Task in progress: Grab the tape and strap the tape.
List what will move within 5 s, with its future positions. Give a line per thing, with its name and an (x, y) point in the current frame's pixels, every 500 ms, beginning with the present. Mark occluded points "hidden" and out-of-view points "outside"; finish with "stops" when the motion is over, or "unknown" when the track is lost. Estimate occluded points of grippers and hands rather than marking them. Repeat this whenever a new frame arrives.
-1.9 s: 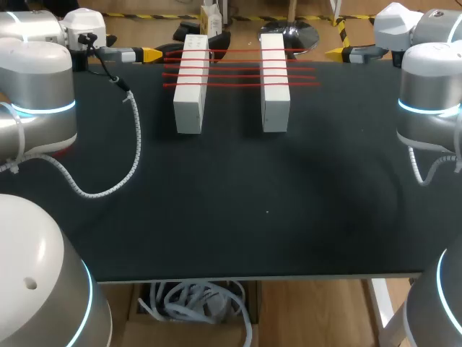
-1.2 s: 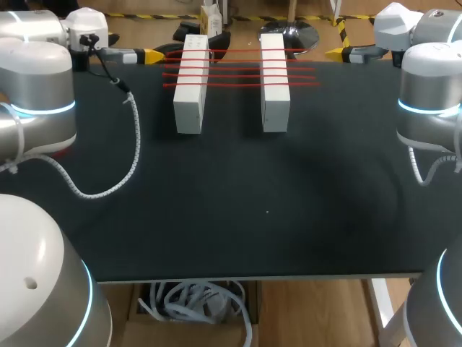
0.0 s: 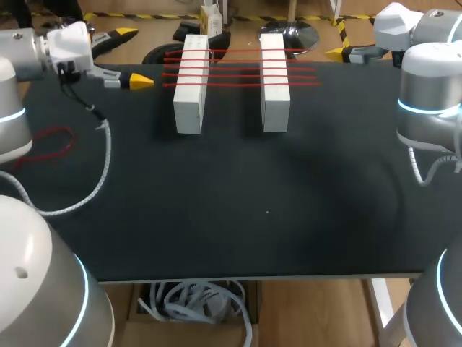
robot's left gripper: (144, 54) (153, 68) (158, 73) (163, 78) (165, 78) (163, 79) (163, 81) (164, 84) (163, 85) (164, 86) (167, 80)

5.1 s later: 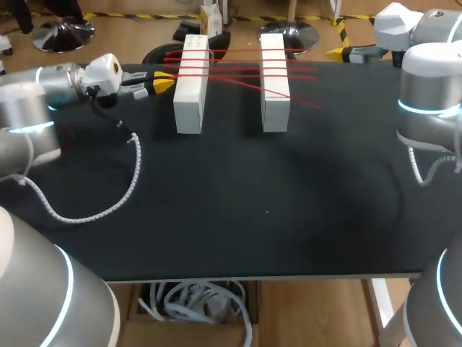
red zip tie: (246, 85) (248, 85) (246, 86) (252, 73) (257, 56) (262, 38) (266, 24) stops
robot's left gripper: (169, 80) (171, 76) (170, 71) (169, 64) (170, 54) (171, 45) (170, 26) stops
robot's right gripper: (350, 38) (350, 38) (350, 38) (350, 38) (350, 38) (350, 38) (350, 38) (350, 38) (350, 38) (350, 39) (384, 44)

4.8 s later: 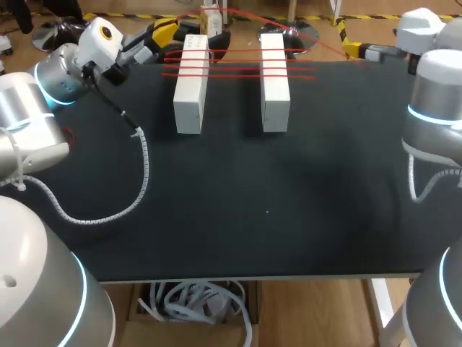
robot's right gripper: (370, 40) (392, 55) (385, 71) (368, 71) (348, 76) (353, 75) (357, 75) (348, 66) (343, 47) (338, 42) (333, 40)

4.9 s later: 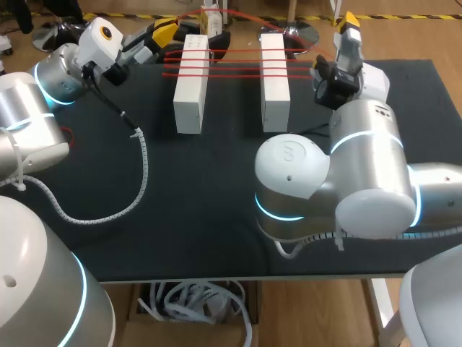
red zip tie: (265, 22) (265, 21) (265, 21) (265, 21) (265, 21) (266, 18) (267, 16) (268, 14) (269, 10) (270, 6) (269, 4)
robot's left gripper: (171, 25) (171, 25) (171, 25) (171, 25) (171, 25) (171, 25) (171, 25) (177, 35) (176, 30) (174, 23) (173, 6)

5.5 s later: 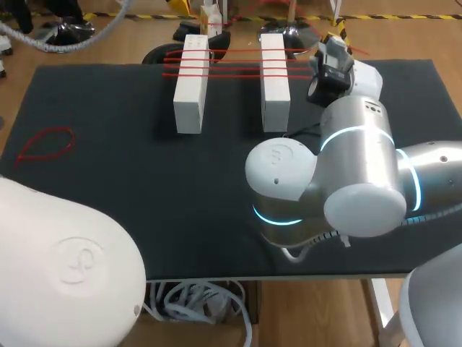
red zip tie: (266, 4) (263, 50) (263, 57) (263, 59) (263, 59) (263, 59) (263, 60) (267, 60) (275, 59) (276, 63) (277, 63)
robot's left gripper: (186, 5) (192, 7) (205, 8) (201, 16) stops
robot's right gripper: (328, 39) (328, 39) (328, 39) (328, 39) (328, 39) (328, 39) (328, 39) (330, 37) (333, 27) (329, 25) (329, 26)

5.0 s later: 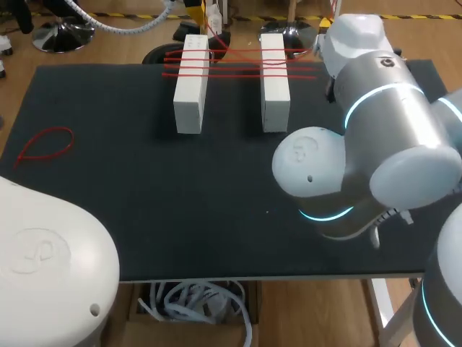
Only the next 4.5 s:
red zip tie: (277, 63) (280, 58) (280, 56) (277, 55) (273, 52) (265, 52) (256, 50) (249, 49) (244, 49) (241, 49)
robot's right gripper: (329, 26) (338, 21) (329, 17) (306, 16) (294, 8) (287, 19) (275, 17) (268, 18) (262, 19) (259, 19)

